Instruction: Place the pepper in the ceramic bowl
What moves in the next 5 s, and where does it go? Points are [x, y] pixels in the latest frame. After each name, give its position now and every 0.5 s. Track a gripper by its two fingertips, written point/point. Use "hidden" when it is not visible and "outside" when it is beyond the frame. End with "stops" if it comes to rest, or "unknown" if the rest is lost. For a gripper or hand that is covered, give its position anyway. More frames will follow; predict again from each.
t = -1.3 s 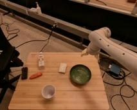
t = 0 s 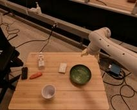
robot's right gripper: [84, 57]/[99, 60] [84, 57]/[99, 60] [85, 56]/[100, 59] [75, 53]/[90, 49] [57, 58]/[70, 52] [47, 62]/[60, 56] [46, 63]/[58, 56] [38, 68]/[49, 61] [35, 70]/[46, 63] [34, 71]/[45, 64] [32, 76]/[43, 68]

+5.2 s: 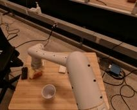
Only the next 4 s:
red pepper: [36, 76] [36, 75] [38, 75] [38, 74] [44, 69] [54, 68] [67, 68] [70, 68] [78, 67]
robot's right gripper: [32, 78]/[42, 70] [32, 80]/[40, 73] [34, 78]/[37, 76] [37, 73]/[37, 73] [41, 68]/[42, 67] [56, 67]/[56, 67] [68, 67]/[69, 67] [70, 67]/[71, 67] [77, 66]/[82, 65]

